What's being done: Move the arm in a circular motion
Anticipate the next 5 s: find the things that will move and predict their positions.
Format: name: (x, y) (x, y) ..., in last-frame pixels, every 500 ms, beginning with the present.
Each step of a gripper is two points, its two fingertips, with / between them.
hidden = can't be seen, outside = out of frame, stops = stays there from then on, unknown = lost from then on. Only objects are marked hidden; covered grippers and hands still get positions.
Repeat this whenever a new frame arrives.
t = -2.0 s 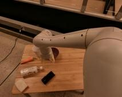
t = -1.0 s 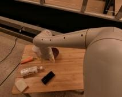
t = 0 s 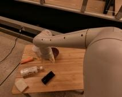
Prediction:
robot's right gripper: (43, 64)/(55, 63) (43, 64)/(55, 63) (42, 64)/(54, 62) (43, 64)/(55, 62) (52, 64)/(64, 65) (65, 60)/(77, 63) (70, 44)/(81, 45) (53, 38)/(62, 36) (33, 44)/(42, 39) (20, 51)/(29, 45) (28, 65)/(36, 57)

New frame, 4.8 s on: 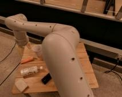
robot's right gripper: (22, 59)/(31, 51) (34, 71)/(43, 63) (46, 73)/(57, 67) (62, 62)/(74, 59) (65, 48)/(76, 46) (52, 41)/(62, 38) (35, 44)/(44, 39) (23, 55)/(31, 47) (28, 69)/(36, 59) (35, 74)/(45, 67) (47, 74)/(58, 68)

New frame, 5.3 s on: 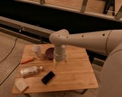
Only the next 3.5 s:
robot's right gripper: (55, 70)/(66, 66) (67, 55)/(78, 54) (60, 42)/(71, 40) (45, 41)/(55, 37) (32, 48)/(41, 41) (26, 62)/(34, 52) (35, 75)/(43, 65) (39, 76)/(48, 67)

